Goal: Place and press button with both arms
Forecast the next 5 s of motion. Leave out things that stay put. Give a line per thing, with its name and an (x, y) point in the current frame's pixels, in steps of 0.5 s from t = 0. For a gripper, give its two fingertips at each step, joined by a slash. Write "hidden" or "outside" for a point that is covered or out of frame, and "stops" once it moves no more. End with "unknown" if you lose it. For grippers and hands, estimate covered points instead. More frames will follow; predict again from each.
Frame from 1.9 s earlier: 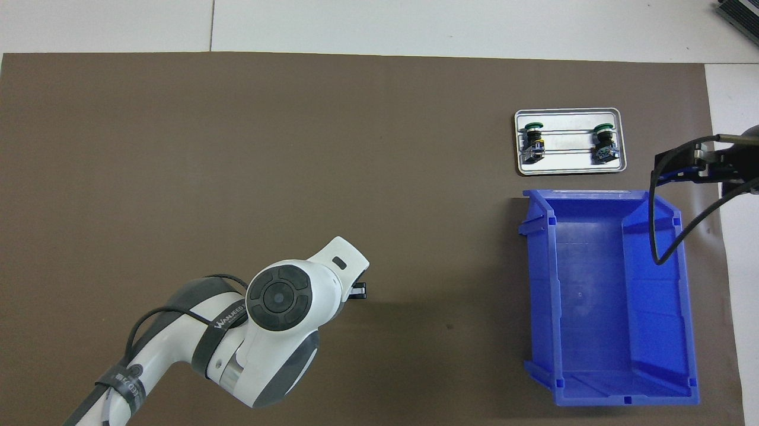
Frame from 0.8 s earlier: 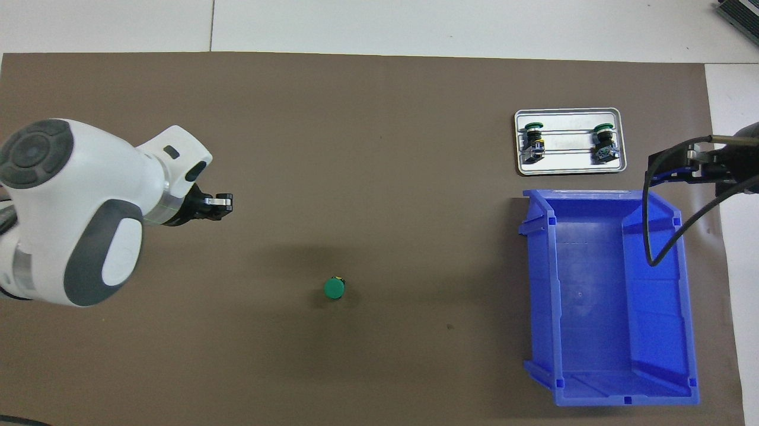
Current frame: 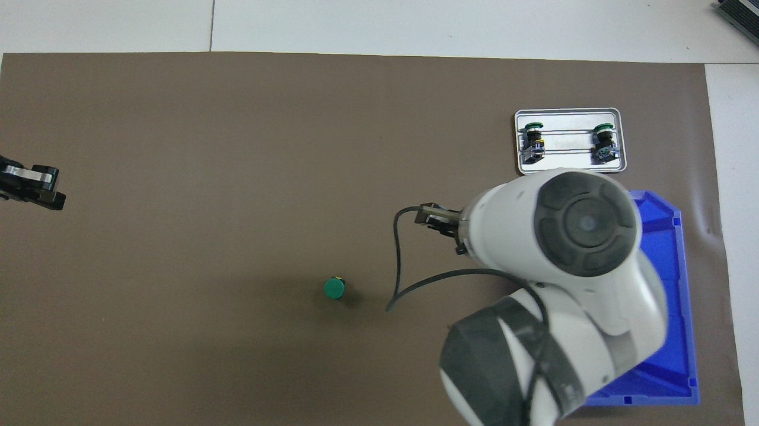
green push button: (336, 288) (336, 288) hidden hidden hidden hidden hidden hidden hidden hidden (623, 220)
robot's left gripper: (55, 201)/(54, 201) (82, 177)/(45, 175) (84, 159)/(17, 155) (78, 159)/(9, 156) (77, 164)/(7, 161) (91, 183)/(24, 179) (76, 185)/(8, 184) (72, 185)/(4, 184) (78, 183)/(10, 185) (79, 183)/(11, 186) (70, 183)/(2, 188)
robot's right gripper: (489, 241)/(435, 223) (385, 263)/(340, 244) (367, 286)/(322, 269) (363, 293)/(320, 278) (356, 300)/(315, 287) (353, 295)/(320, 285) (345, 289)/(330, 285) (372, 261)/(357, 255) (466, 224)/(447, 218) (610, 214)/(589, 212) (624, 232)/(606, 230)

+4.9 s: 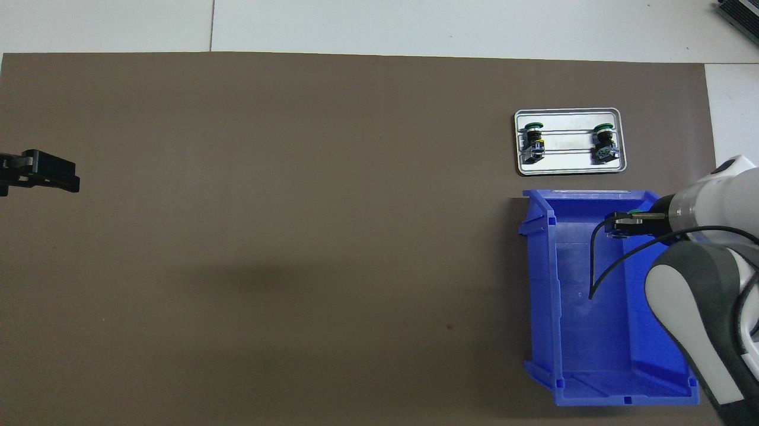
green push button: (627, 219) (606, 226) (601, 235) (599, 240) stops
robot's right gripper: (632, 229)/(613, 228) (604, 236)/(587, 234) (605, 242)/(589, 241) (597, 249)/(581, 248) (607, 252)/(573, 249) (612, 251)/(571, 248) (627, 226)/(583, 222) (663, 207)/(613, 205) (741, 207)/(677, 207) outside/(698, 207) outside/(694, 205)

